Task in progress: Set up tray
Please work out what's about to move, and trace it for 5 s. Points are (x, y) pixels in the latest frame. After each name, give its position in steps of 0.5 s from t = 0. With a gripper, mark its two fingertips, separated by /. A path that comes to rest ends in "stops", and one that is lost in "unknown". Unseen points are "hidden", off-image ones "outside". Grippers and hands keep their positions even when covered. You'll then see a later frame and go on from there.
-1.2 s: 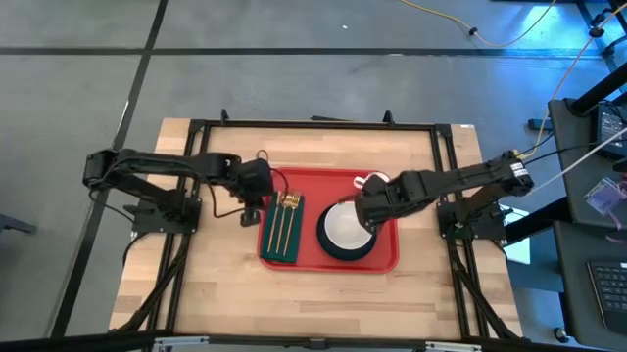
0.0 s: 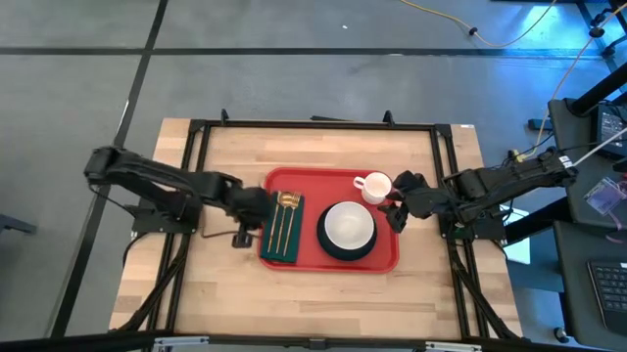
robot's left gripper: (263, 226)/(263, 226) (259, 241)/(259, 241) (262, 249)/(262, 249) (267, 252)/(267, 252) (266, 241)/(266, 241) (277, 200)/(277, 200) (251, 174)/(251, 174) (232, 170)/(232, 170) (239, 174)/(239, 174) (247, 180)/(247, 180) (247, 181)/(247, 181)
robot's right gripper: (378, 208)/(386, 198) (378, 208)/(386, 198) (379, 208)/(387, 198) (380, 208)/(388, 198) (380, 208)/(387, 197) (376, 205)/(382, 192) (389, 204)/(387, 192) (401, 211)/(396, 198) (403, 214)/(397, 201) (396, 219)/(392, 206) (392, 214)/(391, 201)

